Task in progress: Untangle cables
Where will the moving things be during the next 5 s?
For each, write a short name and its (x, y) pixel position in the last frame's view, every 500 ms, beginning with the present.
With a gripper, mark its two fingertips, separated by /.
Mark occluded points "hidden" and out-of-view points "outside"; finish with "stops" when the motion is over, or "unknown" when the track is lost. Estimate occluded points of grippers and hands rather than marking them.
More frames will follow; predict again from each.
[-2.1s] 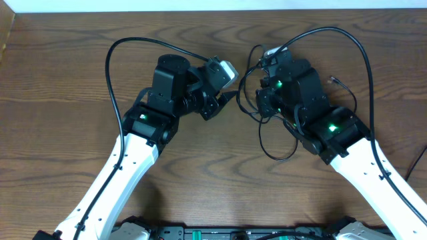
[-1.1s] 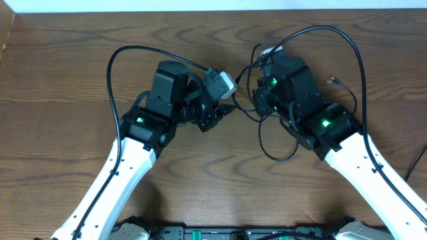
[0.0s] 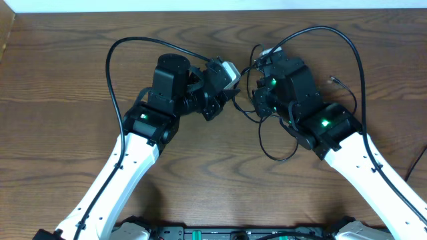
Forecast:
black cable: (271, 103) (271, 102) (271, 101) (266, 106) (261, 112) (272, 108) (289, 99) (278, 99) (275, 101) (273, 102) (272, 104)
robot's left gripper: (232, 79)/(239, 90) (235, 82)/(241, 91) (236, 87)/(237, 88) (228, 100)/(229, 101) (211, 120)/(212, 121) (203, 130)/(204, 131) (197, 131)/(198, 133) (215, 103)/(215, 104) (223, 87)/(231, 101) (218, 86)/(226, 99) (216, 85)/(225, 98)
robot's right gripper: (259, 82)/(259, 82) (259, 83)/(259, 83) (259, 83)/(259, 83) (258, 83)/(258, 83) (248, 90)/(248, 90) (249, 89)/(249, 89) (329, 67)/(329, 67) (266, 75)/(266, 75) (258, 81)/(258, 81) (255, 83)/(255, 83) (264, 83)/(264, 83)

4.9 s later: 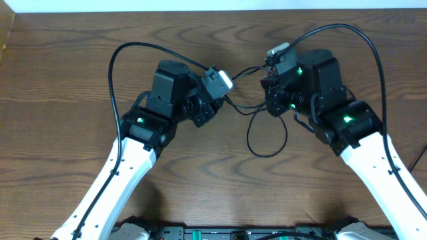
black cable: (272, 104) (272, 106) (272, 105) (272, 106) (272, 109) (278, 107) (295, 97) (275, 99) (273, 100) (273, 101) (273, 105)
robot's left gripper: (216, 86)/(225, 98) (218, 80)/(226, 92) (223, 85)/(224, 86) (225, 82)/(232, 94) (229, 94)/(229, 95) (225, 119)/(226, 120) (214, 115)/(216, 119) (217, 95)/(225, 108) (220, 88)/(228, 101) (229, 94)/(230, 96) (231, 108)/(232, 109)
robot's right gripper: (263, 82)/(263, 82) (262, 88)/(262, 88) (261, 88)/(261, 88) (261, 88)/(261, 88) (261, 88)/(261, 88) (289, 75)/(289, 75) (311, 66)/(311, 66) (270, 75)/(270, 75) (269, 76)/(269, 76) (269, 77)/(269, 77) (286, 74)/(286, 74)

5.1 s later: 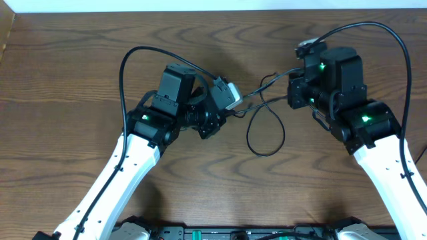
black cable: (273, 106) (297, 101) (320, 95) (278, 102) (268, 110) (262, 113) (260, 115) (266, 114) (272, 113) (279, 112) (288, 113)
robot's left gripper: (232, 111)/(233, 112) (227, 118)/(228, 120) (200, 116)/(201, 117) (208, 103)/(209, 104) (225, 90)/(227, 93) (225, 89)/(228, 93) (229, 91)/(233, 98) (229, 104)/(229, 106) (228, 120)/(228, 121) (225, 126)/(225, 127) (225, 113)/(227, 116)
robot's right gripper: (294, 74)/(294, 74) (310, 80)/(310, 80) (359, 71)/(359, 71) (272, 80)/(272, 80) (253, 93)/(253, 93) (241, 101)/(241, 101) (238, 102)/(238, 102) (256, 83)/(256, 83) (311, 69)/(311, 69) (348, 70)/(348, 70) (359, 77)/(359, 77)

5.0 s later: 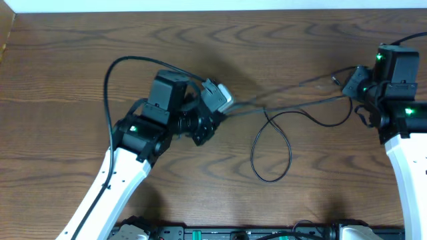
black cable: (288, 113) (297, 106) (278, 108) (255, 116) (257, 115) (259, 111) (261, 108) (257, 115) stops
robot's left gripper: (225, 113)/(227, 116) (230, 74)/(243, 93) (232, 89)/(242, 104) (227, 86)/(237, 98) (179, 52)/(200, 59) (150, 57)/(174, 60) (173, 82)/(195, 88) (200, 111)/(217, 124) (201, 114)/(218, 127) stops
robot's right gripper: (359, 77)/(359, 77) (350, 74)/(350, 74) (255, 83)/(255, 83) (247, 96)/(247, 96) (250, 107)/(250, 107) (281, 85)/(281, 85) (302, 85)/(302, 85) (270, 101)/(270, 101) (268, 116)/(279, 117) (264, 101)/(281, 97) (266, 110)/(283, 96)

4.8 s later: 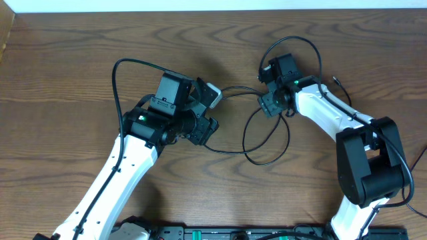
black cable: (258, 118) (258, 118) (257, 111) (248, 105) (249, 99) (274, 87) (310, 96) (323, 101) (328, 104) (327, 103) (325, 101)
robot's right gripper: (264, 107)/(283, 96) (267, 111)/(281, 97) (262, 98)/(269, 91) (261, 88)/(261, 88) (262, 90)/(262, 90) (314, 41)/(314, 41) outside outside outside (320, 78)/(351, 77) (299, 114)/(321, 98)

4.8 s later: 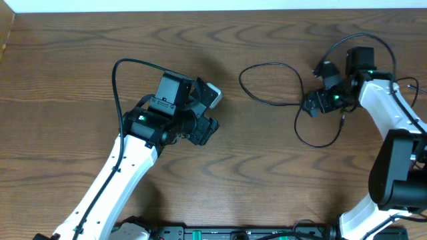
black cable: (325, 101) (325, 101) (325, 101) (325, 101) (324, 102) (323, 103) (322, 103) (319, 103) (319, 103) (355, 96) (391, 88)
robot's right gripper: (302, 106)/(328, 97) (300, 120)/(318, 99) (289, 107)/(306, 87) (284, 108)/(303, 92) (283, 111)/(302, 94) (283, 115)/(301, 97) (283, 115)/(297, 98) (288, 107)/(288, 106) (288, 104)/(288, 104) (343, 58)/(343, 58) outside

